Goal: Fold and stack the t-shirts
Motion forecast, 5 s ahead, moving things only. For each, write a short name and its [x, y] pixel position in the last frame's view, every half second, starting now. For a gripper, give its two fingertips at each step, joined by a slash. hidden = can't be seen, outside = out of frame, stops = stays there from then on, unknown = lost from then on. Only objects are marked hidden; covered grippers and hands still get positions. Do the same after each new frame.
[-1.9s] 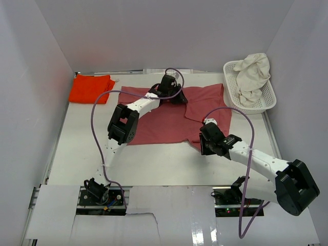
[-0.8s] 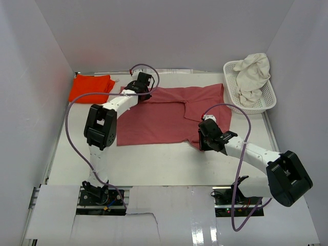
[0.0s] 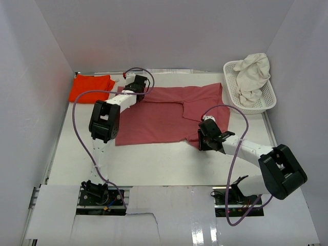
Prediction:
robot's left gripper: [132, 98]/[134, 98] [137, 94]/[139, 94] [163, 80]/[165, 79] [169, 92]/[171, 92] [176, 98]/[178, 98] [178, 97]/[179, 97] [174, 102]/[176, 101] stops
robot's right gripper: [200, 147]/[204, 146] [196, 143]/[199, 143] [188, 146]/[191, 146] [181, 159]/[185, 158] [196, 159]/[201, 158] [193, 150]/[198, 149] [190, 141]/[194, 140] [189, 144]/[194, 144] [191, 157]/[196, 156] [191, 146]/[197, 146] [203, 152]/[209, 151]

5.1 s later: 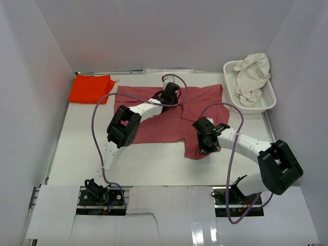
robot's left gripper: [173, 102]/[175, 102] [173, 102]/[174, 102] [172, 102]/[174, 102] [172, 102]/[174, 102] [172, 100]/[174, 100] [166, 89]/[168, 89] [142, 94]/[145, 93] [146, 98]/[149, 97] [149, 98]/[151, 97] stops
robot's right gripper: [204, 152]/[210, 151] [203, 151]/[209, 151] [202, 153]/[208, 153] [217, 170]/[220, 170] [217, 165]/[227, 165] [214, 164]/[221, 165] [212, 160]/[219, 162] [214, 161]/[221, 163] [215, 159]/[224, 161] [213, 158]/[222, 159] [215, 163]/[223, 165]

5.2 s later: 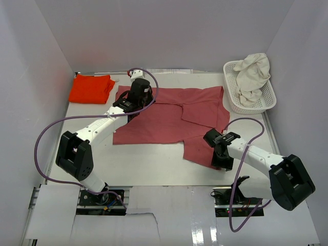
robot's left gripper: [150, 97]/[152, 96] [150, 98]/[152, 98] [149, 99]/[152, 98] [134, 121]/[136, 119] [125, 119]/[127, 118] [125, 121]/[128, 119] [125, 122]/[127, 120] [119, 130]/[124, 126] [107, 147]/[115, 135] [111, 149]/[117, 140] [115, 145]/[119, 138]
robot's right gripper: [218, 168]/[226, 170] [221, 169]/[230, 171] [214, 162]/[223, 163] [214, 165]/[220, 167] [213, 166]/[220, 168] [214, 166]/[223, 168] [216, 167]/[222, 168] [216, 166]/[216, 166] [216, 160]/[216, 160] stops

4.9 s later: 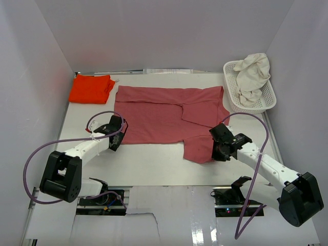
dusty red t-shirt: [174, 120] [174, 120] [174, 120] [173, 118] [172, 116] [172, 114] [172, 113] [172, 111] [171, 109] stops
robot's left gripper: [115, 145]/[119, 138] [114, 146]/[118, 139] [115, 140]/[115, 140] [115, 141]/[116, 141] [118, 137]/[118, 137] [115, 136]/[115, 136] [117, 129]/[117, 129] [116, 124]/[116, 124] [115, 122]/[115, 122] [115, 116]/[115, 116] [115, 113]/[115, 113]
robot's right gripper: [215, 159]/[215, 159] [215, 159]/[215, 159] [216, 158]/[216, 158] [216, 146]/[216, 146] [220, 131]/[220, 131] [221, 122]/[221, 122] [222, 118]/[222, 118] [223, 113]/[223, 113] [221, 103]/[221, 103] [223, 102]/[223, 102] [220, 98]/[220, 98]

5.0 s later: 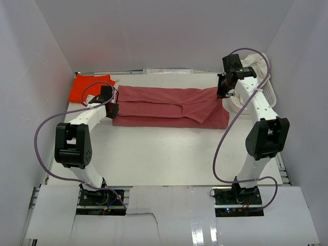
robot's left gripper: [116, 113]/[116, 113] [115, 114]/[115, 114] [117, 113]/[117, 113] [117, 113]/[118, 111] [110, 106]/[116, 92] [129, 106]/[138, 94] [141, 109]/[150, 99] [141, 114]/[150, 104] stops
robot's right gripper: [220, 98]/[220, 98] [219, 95]/[219, 95] [219, 95]/[219, 95] [218, 92]/[220, 92] [213, 87]/[220, 88] [200, 118]/[208, 118] [200, 119]/[206, 118] [197, 121]/[203, 120] [195, 118]/[200, 117] [196, 118]/[199, 117] [196, 113]/[196, 113]

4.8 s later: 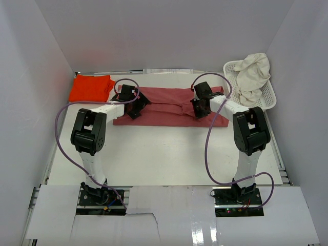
dusty red t-shirt: [171, 107] [171, 107] [171, 107] [171, 107] [171, 107] [171, 107] [171, 107] [170, 107] [168, 110] [164, 117] [162, 123]
robot's left gripper: [141, 114]/[150, 104] [141, 114]/[150, 104] [141, 114]/[150, 104] [140, 113]/[150, 103] [134, 83]/[145, 74] [133, 88]/[139, 83] [132, 92]/[135, 89] [131, 93]/[135, 89] [126, 109]/[129, 104] [126, 132]/[131, 128] [129, 149]/[134, 144]
robot's right gripper: [197, 118]/[197, 118] [186, 97]/[191, 96] [190, 97]/[198, 95] [202, 122]/[202, 122] [203, 123]/[203, 123] [204, 123]/[204, 123] [206, 126]/[206, 126] [207, 122]/[207, 122] [208, 117]/[208, 117] [208, 107]/[208, 107] [199, 98]/[199, 98]

